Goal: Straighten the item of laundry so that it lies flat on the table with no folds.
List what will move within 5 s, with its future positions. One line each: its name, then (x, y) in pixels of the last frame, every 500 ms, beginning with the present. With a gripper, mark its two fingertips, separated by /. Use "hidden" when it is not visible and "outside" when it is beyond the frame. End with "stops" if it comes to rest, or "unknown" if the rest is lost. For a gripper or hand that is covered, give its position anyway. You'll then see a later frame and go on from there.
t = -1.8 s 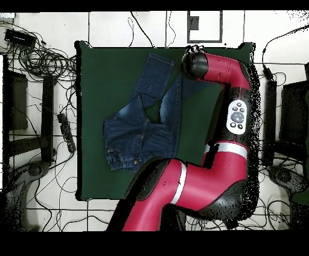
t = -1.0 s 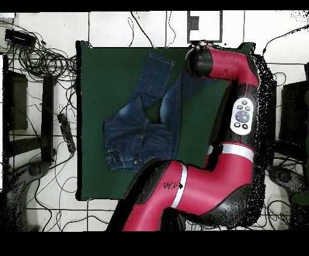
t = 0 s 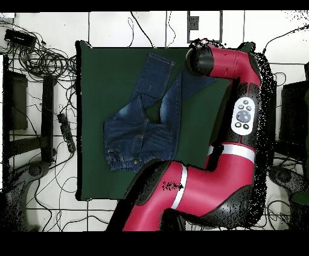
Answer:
gripper: (210, 46)/(216, 53) (210, 47)/(216, 54) (207, 52)/(213, 60) (204, 58)/(209, 65) (203, 60)/(208, 68) (204, 60)/(209, 68) (207, 64)/(207, 64) (207, 64)/(207, 64) (208, 64)/(208, 64) (218, 59)/(218, 59) (236, 67)/(236, 67)

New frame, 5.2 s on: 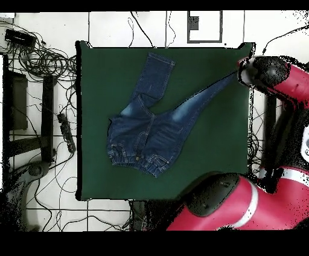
blue denim jeans: (159, 119) (168, 115) stops
gripper: (248, 75)/(248, 75) (284, 85)/(286, 93) (294, 83)/(297, 93) (284, 77)/(288, 86) (268, 67)/(273, 76) (243, 58)/(249, 67) (233, 53)/(239, 62) (227, 51)/(234, 60) (215, 48)/(222, 56) (201, 42)/(209, 50) (179, 31)/(188, 39)

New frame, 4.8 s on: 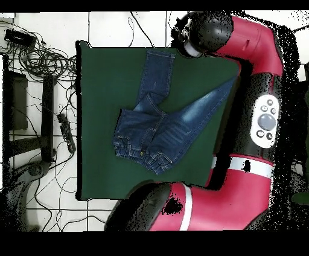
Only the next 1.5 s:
gripper: (191, 36)/(200, 44) (170, 26)/(181, 34) (158, 33)/(170, 42) (159, 44)/(170, 53)

